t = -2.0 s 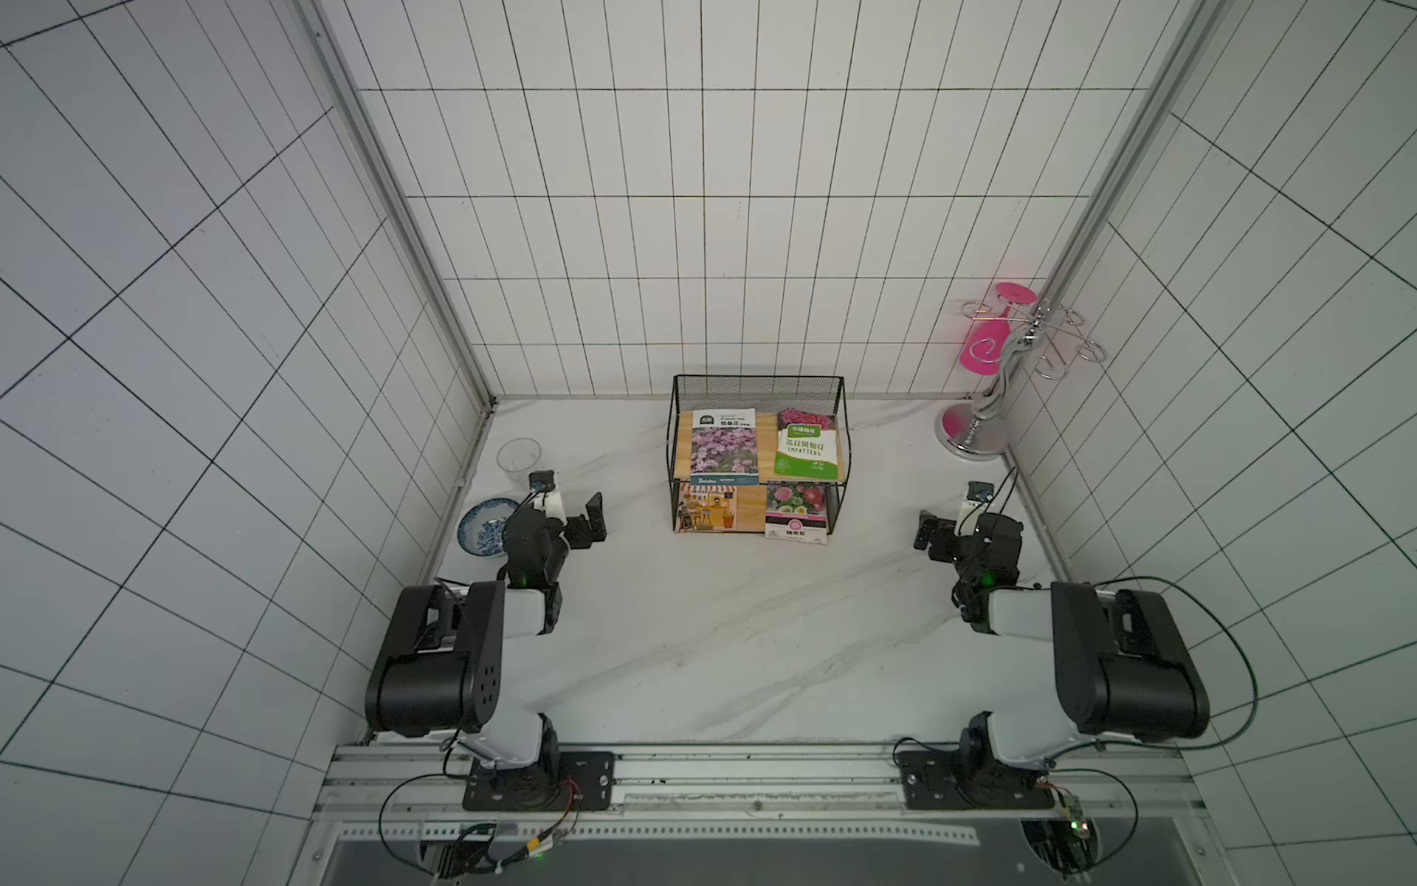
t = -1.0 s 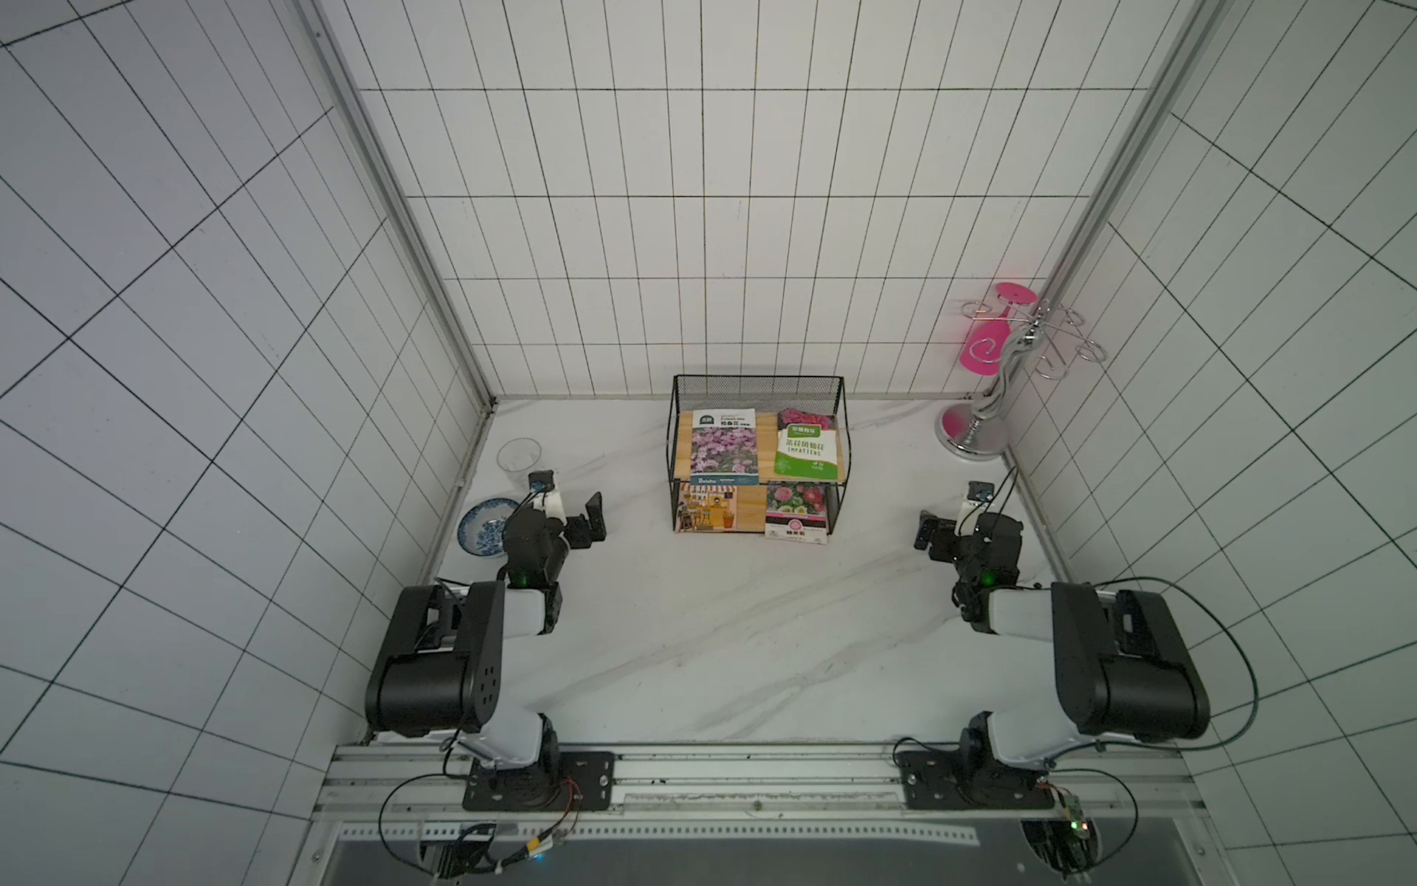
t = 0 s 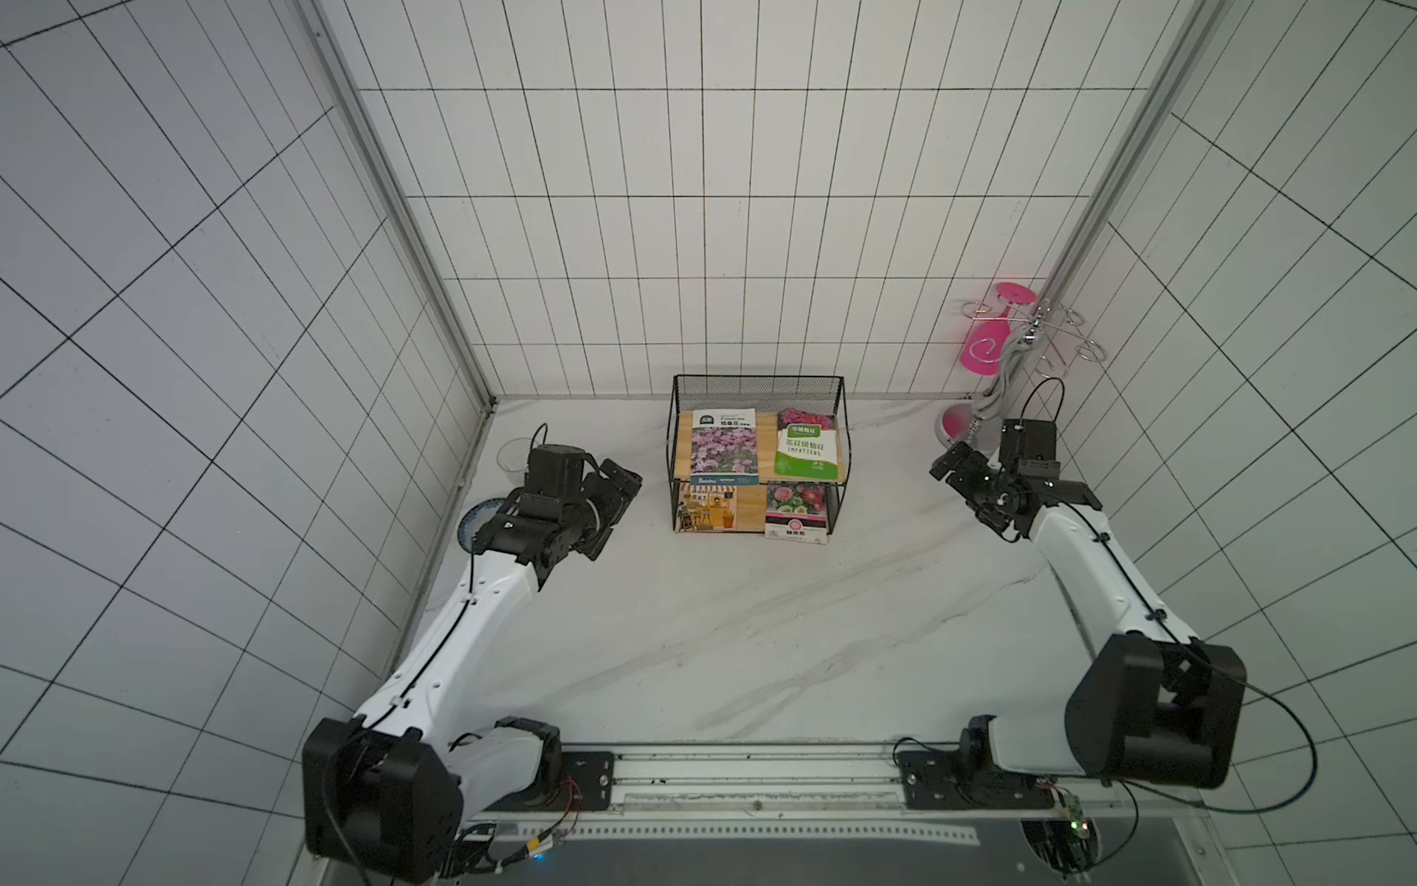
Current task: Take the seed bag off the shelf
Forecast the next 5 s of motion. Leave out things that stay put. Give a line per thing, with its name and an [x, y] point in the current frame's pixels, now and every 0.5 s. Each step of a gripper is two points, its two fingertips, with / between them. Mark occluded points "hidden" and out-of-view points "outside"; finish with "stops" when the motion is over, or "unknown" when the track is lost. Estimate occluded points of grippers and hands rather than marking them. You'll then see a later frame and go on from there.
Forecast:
purple flower seed bag: [724, 447] [724, 447] [726, 445] [735, 445] [739, 456] [743, 467] [721, 505] [673, 533] [627, 542] [640, 541] [640, 543]
robot's left gripper: [611, 525]/[639, 478] [689, 511]/[710, 468] [714, 482]/[726, 461] [725, 476]/[732, 465] [730, 468]/[731, 467] [734, 484]/[735, 483] [716, 519]/[716, 518] [665, 553]/[666, 552] [617, 561]/[618, 560] [625, 560]/[631, 553] [595, 590]/[624, 552]
robot's right gripper: [936, 463]/[978, 499] [930, 467]/[968, 505] [927, 472]/[965, 511] [924, 473]/[963, 511] [925, 479]/[964, 516] [924, 482]/[963, 519] [921, 492]/[962, 528] stops

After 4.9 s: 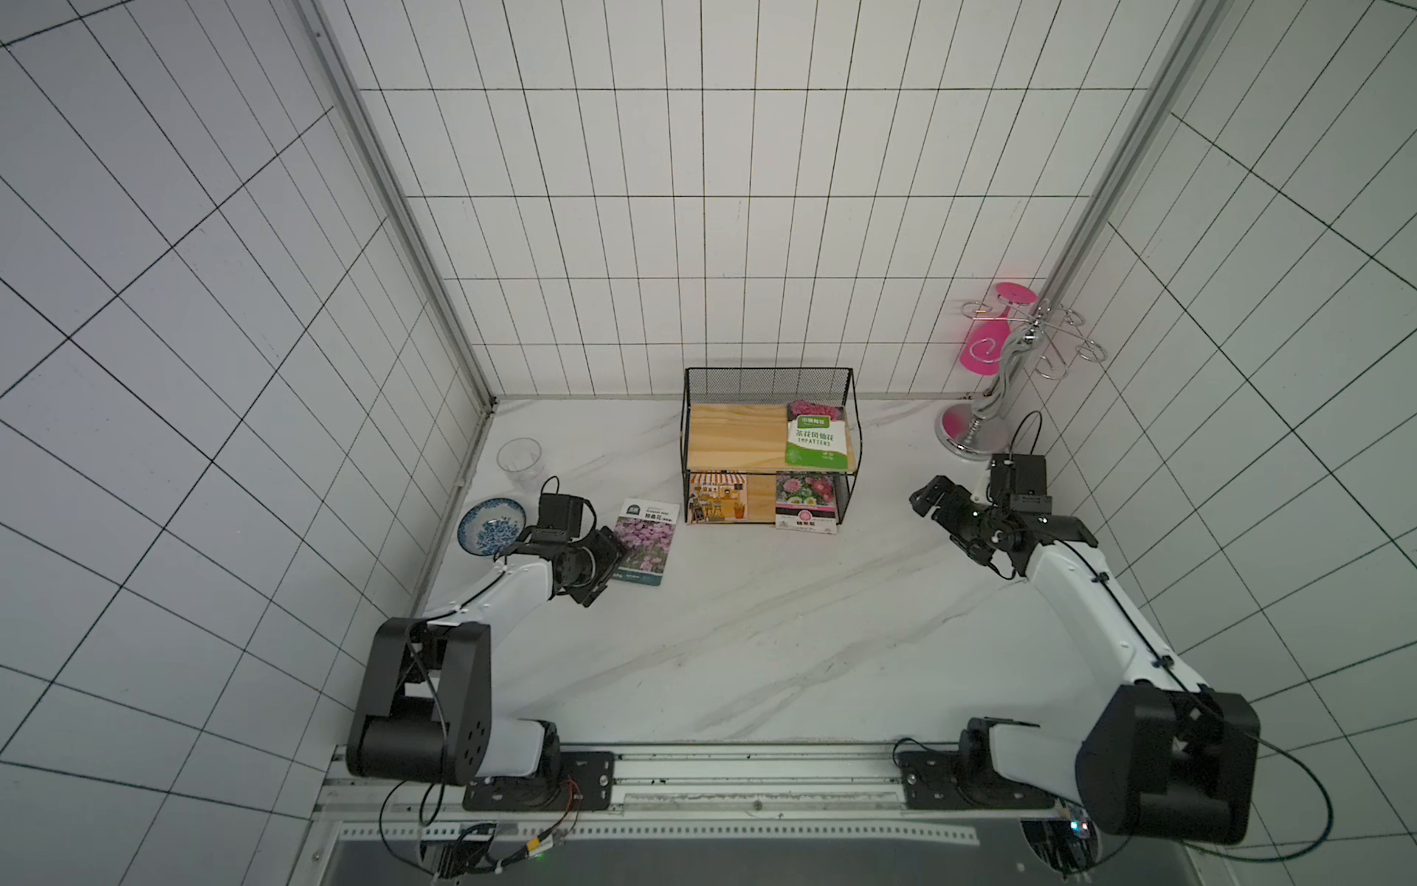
robot's left gripper: [605, 582]/[629, 550] [566, 576]/[601, 531] [568, 576]/[603, 532] [567, 569]/[603, 527] [567, 571]/[604, 530] [606, 474]/[657, 452] [644, 416]/[695, 406] [670, 428]/[692, 425] [686, 425]/[690, 424] stops
robot's right gripper: [912, 497]/[953, 532] [910, 504]/[949, 545] [840, 470]/[878, 512] [805, 433]/[835, 481] [802, 426]/[828, 475] [800, 441]/[841, 482] [811, 433]/[866, 451] [807, 444]/[863, 453] [804, 438]/[858, 445] [811, 433]/[865, 440] [821, 400]/[878, 407]

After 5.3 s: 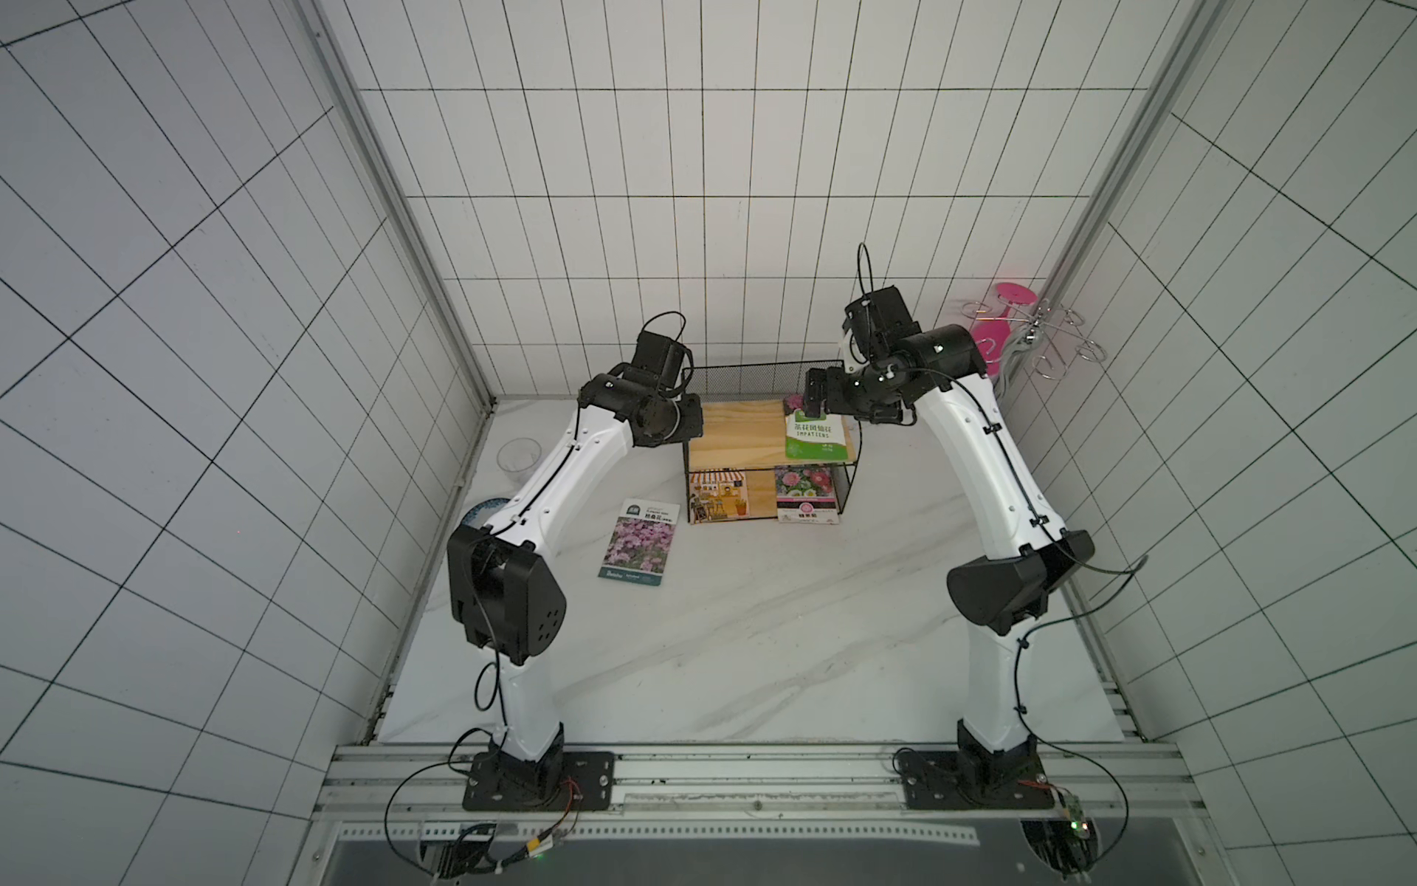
robot's right gripper: [807, 404]/[864, 408] [788, 424]/[843, 422] [787, 428]/[841, 424] [785, 433]/[836, 429] [775, 440]/[823, 436] [763, 448]/[810, 445] [775, 424]/[829, 431] [810, 468]/[858, 495] [811, 445]/[844, 476] [812, 453]/[828, 470] [815, 457]/[822, 464]

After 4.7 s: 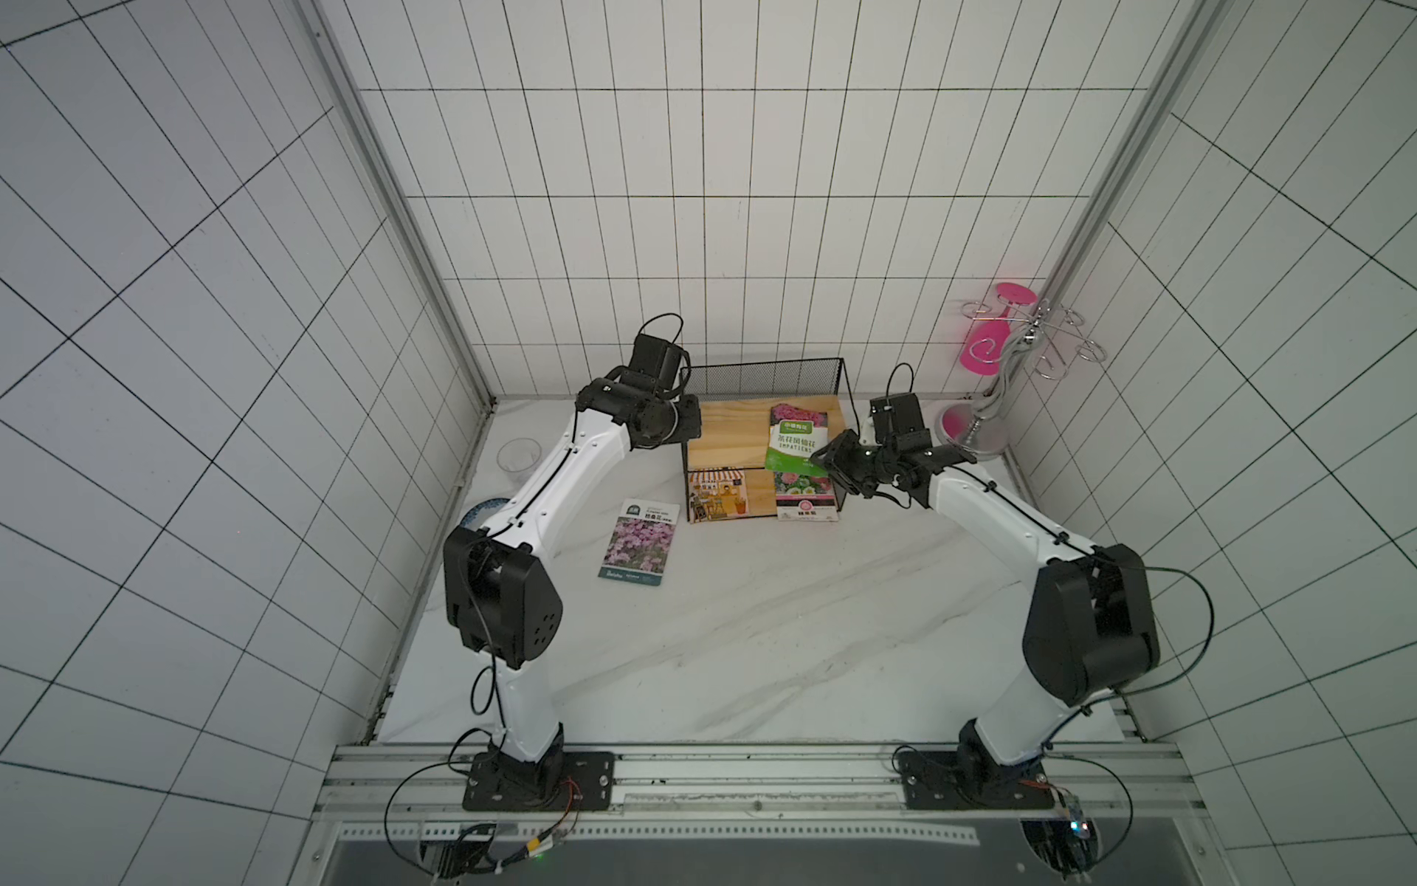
green and white seed bag: [797, 441] [797, 441] [793, 451] [811, 530] [862, 551] [891, 541] [903, 532] stops
robot's right gripper: [813, 456]/[826, 468] [818, 457]/[819, 458] [815, 460]/[816, 461] [829, 528]/[830, 528] [884, 557]/[885, 558] [935, 555]/[936, 556] [929, 528]/[978, 561] [882, 518]/[925, 554] [850, 513]/[882, 553] [829, 512]/[853, 551] [815, 506]/[834, 537]

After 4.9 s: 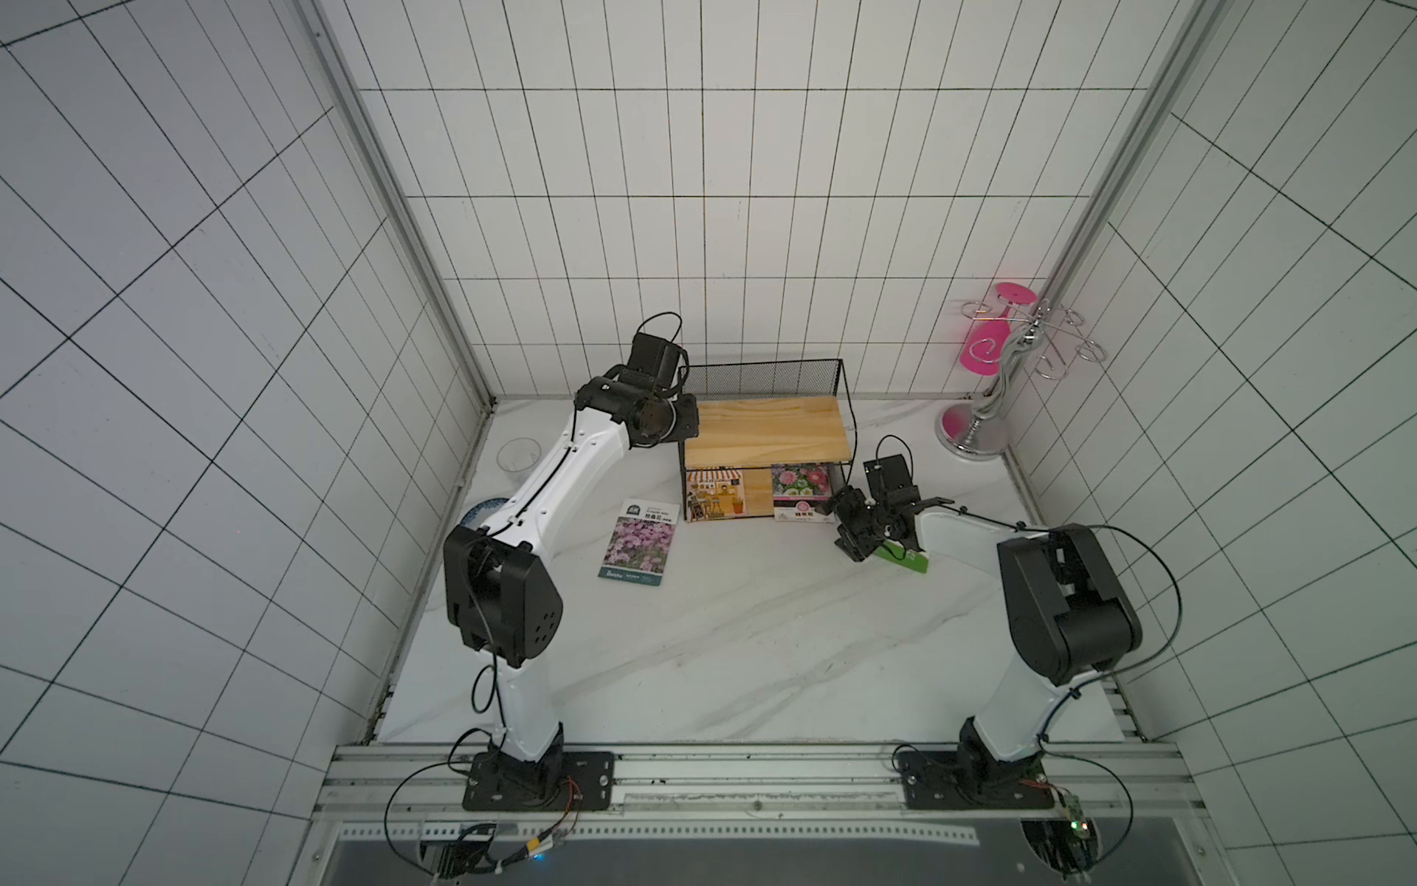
pink mixed-flower seed bag: [801, 485] [801, 485] [792, 485] [786, 485] [807, 529] [827, 571] [837, 583] stops
robot's right gripper: [816, 509]/[836, 541] [810, 506]/[823, 530] [812, 508]/[814, 512] [808, 506]/[809, 508] [818, 524]/[818, 525] [868, 589]/[868, 590] [870, 581]/[895, 619] [804, 515]/[825, 545] [744, 490]/[763, 515] [722, 485]/[740, 507] [721, 484]/[736, 505]

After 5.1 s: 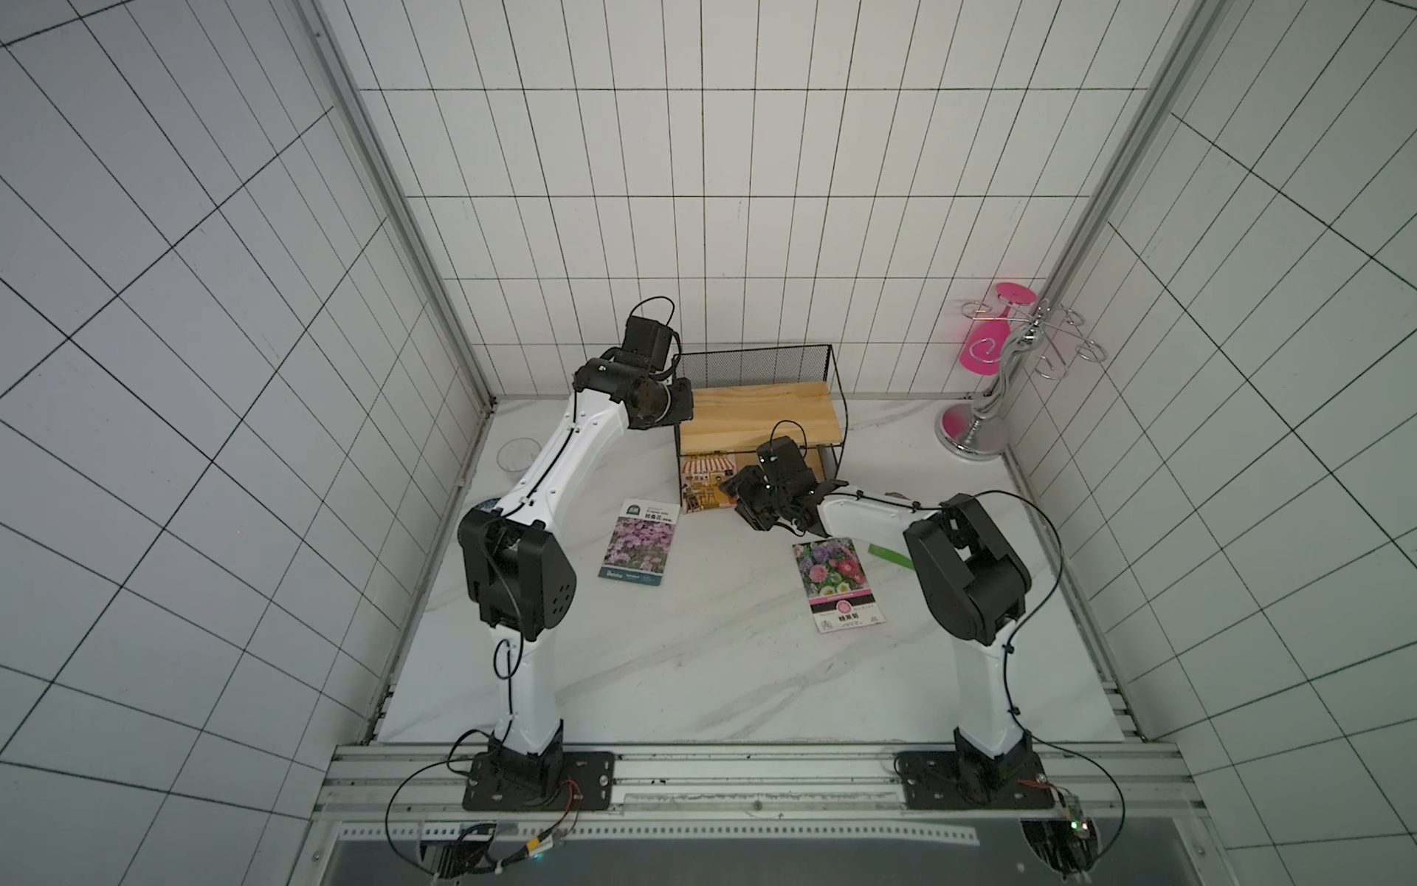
orange striped seed bag: [708, 481] [708, 481] [708, 481] [708, 482] [715, 491] [722, 523] [706, 565] stops
robot's left gripper: [679, 412]/[681, 412] [679, 412]/[681, 412] [679, 412]/[681, 412] [679, 412]/[682, 412] [680, 412]/[682, 412] [679, 412]/[681, 411] [675, 414]/[681, 414] [629, 445]/[682, 444] [583, 413]/[642, 405] [523, 526]/[577, 508] [539, 520]/[588, 508]
robot's right gripper: [720, 485]/[736, 507] [722, 495]/[738, 516] [722, 499]/[738, 519] [720, 492]/[731, 508] [732, 509]/[733, 510] [744, 541]/[745, 542] [726, 572]/[743, 596] [786, 522]/[815, 570] [868, 496]/[903, 540] [928, 473]/[975, 501] [923, 507]/[974, 517]

